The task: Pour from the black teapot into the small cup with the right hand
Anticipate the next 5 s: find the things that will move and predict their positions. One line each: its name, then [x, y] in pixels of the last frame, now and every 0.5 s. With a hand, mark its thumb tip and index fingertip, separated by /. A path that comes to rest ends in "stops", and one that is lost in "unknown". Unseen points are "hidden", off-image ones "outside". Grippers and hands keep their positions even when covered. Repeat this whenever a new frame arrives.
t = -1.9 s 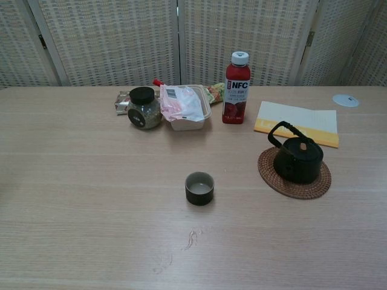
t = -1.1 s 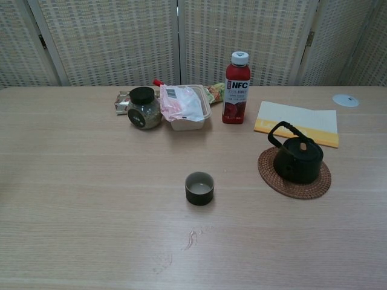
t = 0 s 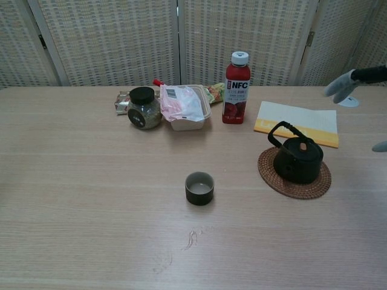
black teapot: [298, 157] [298, 157] [298, 157] [298, 157] [298, 157] [298, 157] [299, 156] [303, 159] [308, 164] stops
right robot hand: [373, 149]/[324, 94] [313, 146]/[269, 103] [294, 154]/[257, 116] [283, 160]/[249, 125] [282, 162]/[249, 128] [285, 158]/[253, 124] [304, 156]/[266, 122] [337, 165]/[298, 134] [339, 169]/[308, 143] [353, 175]/[323, 150] [362, 169]/[334, 144]

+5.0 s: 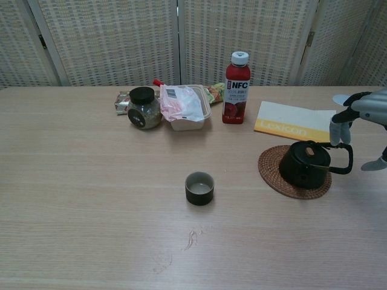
black teapot: [308, 164] [308, 164] [307, 167] [309, 170] [309, 170] [309, 170] [309, 170] [309, 170] [310, 171] [314, 174] [316, 176]
right robot hand: [362, 169]/[334, 144] [365, 169]/[339, 146] [367, 176]/[343, 152] [383, 176]/[354, 151] [367, 188]/[334, 162] [357, 195]/[326, 170] [362, 201]/[330, 175] [360, 201]/[328, 176] [346, 205]/[336, 179] [349, 211]/[344, 183] [353, 218]/[351, 189]

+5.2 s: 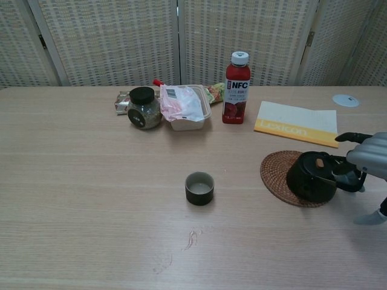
black teapot: [317, 176] [319, 178] [319, 178] [316, 176] [319, 177] [318, 173] [311, 161] [306, 154] [289, 149] [263, 145] [235, 141]
right robot hand: [354, 222]/[353, 192] [362, 221]/[363, 201] [353, 212]/[362, 194] [332, 200]/[353, 179] [312, 184]/[349, 158] [302, 167]/[342, 144] [292, 144]/[334, 133] [286, 130]/[327, 125] [267, 130]/[306, 122] [238, 130]/[273, 121] [206, 133]/[236, 120]

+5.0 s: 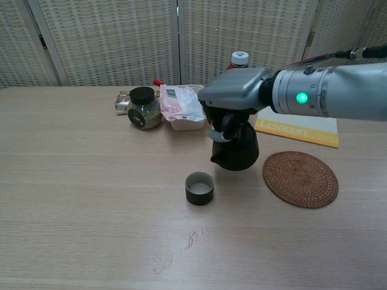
black teapot: [235, 141] [224, 143] [217, 144] [212, 146] [209, 144] [209, 142] [209, 140] [208, 141] [208, 143] [214, 143] [238, 136]
right robot hand: [206, 133]/[236, 120] [194, 141]/[220, 127] [184, 148]/[209, 134] [180, 153]/[202, 140] [179, 156]/[200, 142] [180, 156]/[200, 142] [181, 155]/[200, 142] [180, 156]/[200, 143] [180, 157]/[200, 144] [183, 153]/[206, 139] [209, 133]/[235, 122]

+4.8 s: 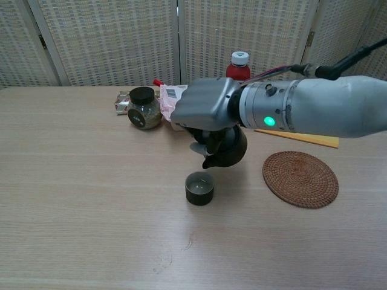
black teapot: [222, 141] [263, 128] [300, 131] [309, 149] [307, 160] [307, 163] [307, 163] [307, 164] stops
right robot hand: [190, 146]/[214, 133] [237, 115]/[267, 104] [278, 112]/[313, 102] [289, 134]/[325, 122] [289, 147]/[324, 133] [294, 164]/[325, 139] [295, 167]/[326, 140] [296, 166]/[328, 141] [296, 166]/[314, 151] [295, 162]/[279, 124] [335, 142]/[299, 86]

